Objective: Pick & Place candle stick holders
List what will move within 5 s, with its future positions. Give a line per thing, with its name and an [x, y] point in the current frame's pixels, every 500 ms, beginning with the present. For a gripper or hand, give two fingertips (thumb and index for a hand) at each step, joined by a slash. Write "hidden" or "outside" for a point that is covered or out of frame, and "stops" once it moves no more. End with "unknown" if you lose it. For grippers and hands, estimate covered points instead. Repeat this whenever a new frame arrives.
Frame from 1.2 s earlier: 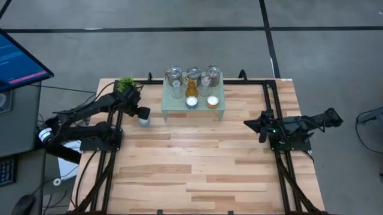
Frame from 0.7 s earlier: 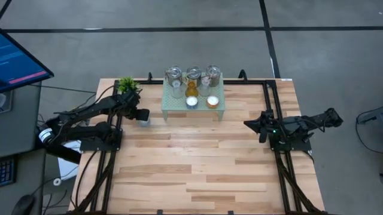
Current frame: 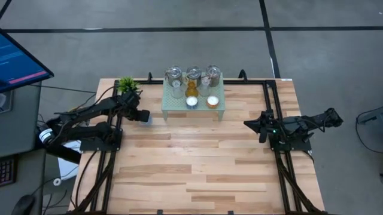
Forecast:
light blue candle holder: [146, 120] [147, 119] [148, 118] [153, 115] [159, 108] [169, 104] [171, 102] stops
robot's left gripper: [141, 118]/[142, 118] [143, 117]/[143, 117] [143, 118]/[143, 118] [147, 117]/[147, 117] [153, 109]/[153, 109] [163, 103]/[163, 103] [165, 103]/[165, 103] [165, 102]/[165, 102] [165, 100]/[166, 99] [156, 92]/[156, 92] [136, 97]/[136, 99]
robot's right gripper: [244, 122]/[244, 122] [244, 122]/[244, 122] [244, 121]/[244, 121] [243, 130]/[243, 130] [243, 131]/[243, 131] [243, 131]/[243, 131] [243, 131]/[243, 131] [243, 131]/[243, 131] [243, 131]/[243, 131] [243, 125]/[243, 125] [243, 125]/[243, 125]

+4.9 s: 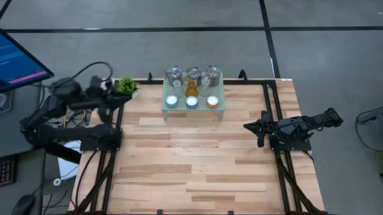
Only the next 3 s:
human hand: outside outside outside outside outside [1, 200]/[15, 196] [14, 200]/[30, 196]
robot's left gripper: [138, 94]/[138, 96] [142, 113]/[141, 115] [143, 131]/[142, 133] [149, 135]/[148, 137] [151, 137]/[151, 138] [148, 134]/[147, 136] [148, 134]/[147, 136]

